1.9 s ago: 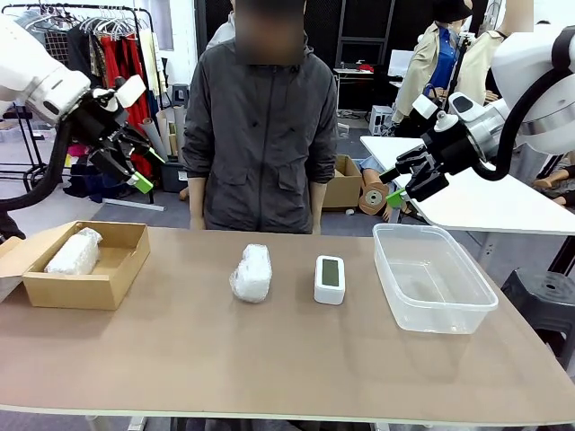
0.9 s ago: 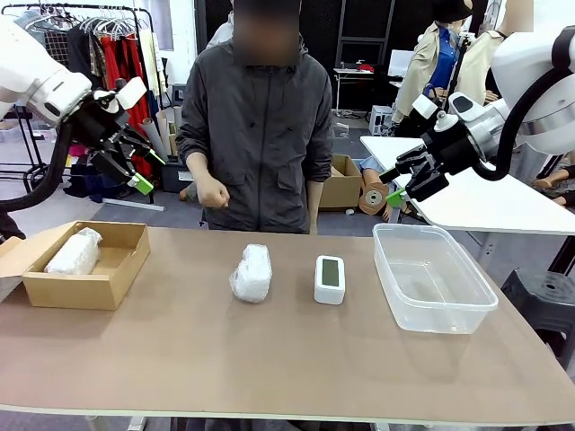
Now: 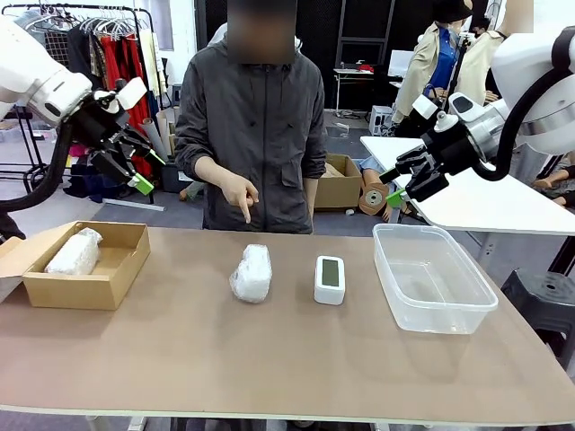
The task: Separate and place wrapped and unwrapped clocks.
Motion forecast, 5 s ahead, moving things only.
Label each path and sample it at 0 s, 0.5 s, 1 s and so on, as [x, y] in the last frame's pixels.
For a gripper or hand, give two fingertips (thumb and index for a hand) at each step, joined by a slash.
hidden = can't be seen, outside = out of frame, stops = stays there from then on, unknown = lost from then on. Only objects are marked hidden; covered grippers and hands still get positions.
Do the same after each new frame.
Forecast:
hand on the left: [252, 202]/[249, 223] [251, 198]/[249, 215] [257, 198]/[253, 215] [261, 198]/[257, 214] [265, 198]/[260, 214] stops
hand on the right: [305, 240]/[306, 252] [307, 242]/[310, 254] [318, 240]/[321, 252] [328, 242]/[331, 255] [332, 243]/[335, 256] stops
robot's left gripper: [150, 191]/[163, 167] [150, 191]/[163, 167] [150, 191]/[163, 167] [150, 191]/[163, 167] [180, 198]/[185, 182] [214, 208]/[198, 192] [217, 211]/[200, 195] [218, 211]/[202, 194] [244, 234]/[214, 216] [269, 243]/[227, 230] [278, 231]/[237, 230]

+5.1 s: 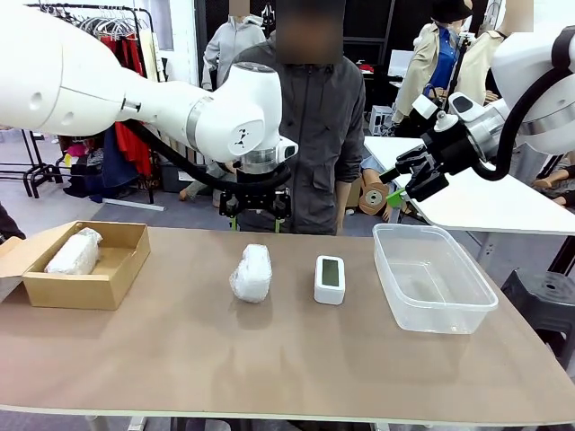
bubble-wrapped clock: [252, 273] [252, 273] [252, 273] [252, 273] [252, 273] [251, 273] [249, 272] [248, 258] [247, 219] [245, 181] [243, 156]
hand on the left: [267, 198]/[260, 213] [267, 198]/[260, 215] outside outside outside outside outside [245, 215]/[240, 228] outside outside outside
robot's left gripper: [278, 230]/[236, 229] [279, 231]/[238, 229] [280, 245]/[240, 245] [277, 256]/[239, 257] [275, 262]/[237, 264] [273, 269]/[237, 270] [265, 274]/[241, 273] [263, 264]/[240, 264] [262, 227]/[237, 227] [263, 183]/[237, 181] [261, 158]/[234, 156]

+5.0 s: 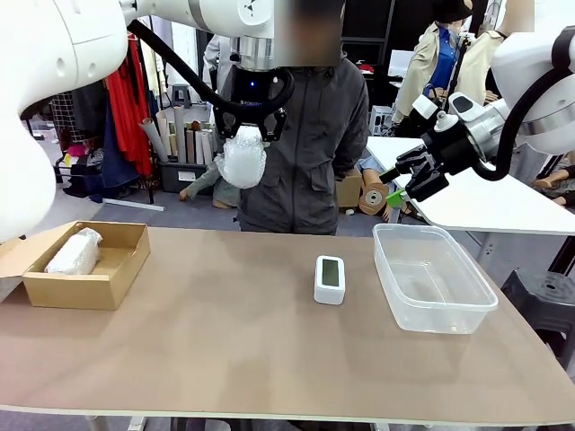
bubble-wrapped clock: [243, 156] [242, 157] [242, 157] [242, 158] [236, 159] [183, 169] [134, 183] [125, 188] [126, 190] [121, 204] [120, 228]
robot's left gripper: [261, 158]/[234, 156] [260, 159]/[234, 156] [260, 159]/[234, 156] [260, 159]/[234, 156] [256, 164]/[229, 159] [212, 168]/[183, 162] [151, 180]/[120, 175] [146, 190]/[115, 185] [146, 190]/[116, 185] [142, 204]/[112, 200] [138, 224]/[109, 223]

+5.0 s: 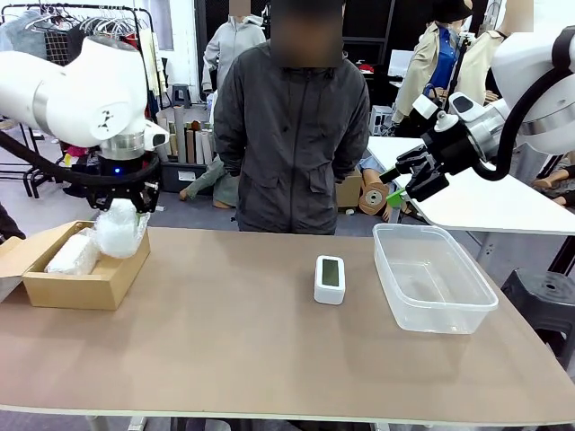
bubble-wrapped clock: [120, 228] [114, 228] [108, 229] [108, 234] [109, 244] [101, 254] [98, 261] [100, 263] [105, 260] stops
robot's left gripper: [138, 224]/[109, 223] [118, 233]/[90, 230] [121, 224]/[95, 223] [122, 229]/[97, 226] [124, 246]/[101, 242] [116, 257]/[92, 252] [116, 267]/[92, 264] [118, 269]/[94, 267] [124, 254]/[86, 250] [122, 234]/[81, 231] [123, 236]/[82, 232]

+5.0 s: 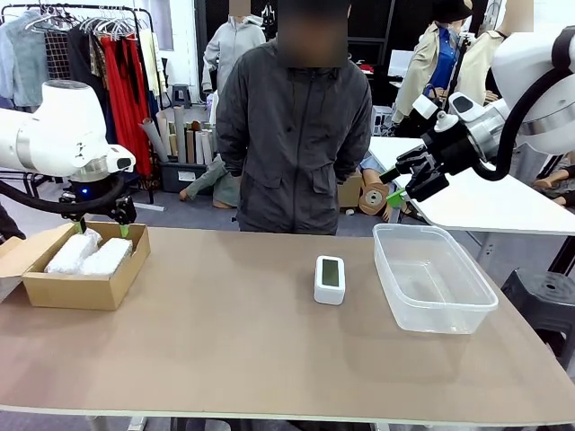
hand on the left: outside outside outside outside outside outside [232, 235]/[227, 248] [227, 236]/[222, 249] [220, 236]/[215, 250] [209, 237]/[205, 250] [211, 240]/[206, 253]
hand on the right: outside outside outside outside outside outside outside outside [333, 232]/[344, 240] [325, 189]/[340, 199] [318, 206]/[332, 227]
robot's left gripper: [123, 236]/[82, 232] [124, 237]/[84, 233] [159, 215]/[128, 209] [181, 179]/[165, 173] [182, 162]/[181, 148] [175, 171]/[186, 150] stops

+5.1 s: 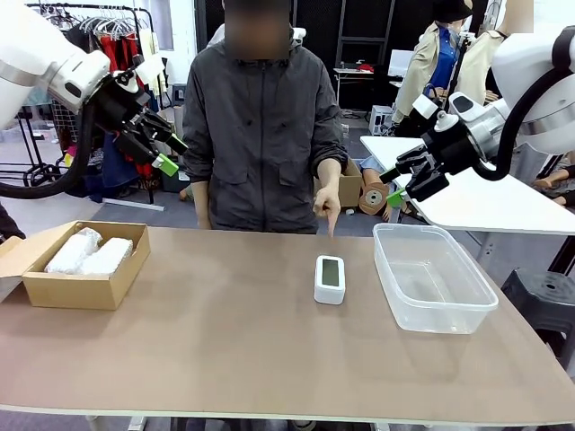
hand on the left: [212, 241]/[208, 253] [215, 239]/[210, 251] [224, 234]/[219, 248] [227, 234]/[223, 247] [231, 234]/[226, 247] stops
hand on the right: [317, 213]/[331, 236] [315, 200]/[326, 225] [320, 197]/[330, 222] stops
robot's right gripper: [383, 181]/[389, 200] [383, 181]/[389, 201] [362, 167]/[353, 184] [361, 177]/[343, 196] [382, 181]/[360, 200] [380, 184]/[357, 202] [371, 200]/[338, 212] [364, 219]/[326, 225] [364, 218]/[325, 224] [363, 229]/[325, 230] [365, 251]/[328, 245]

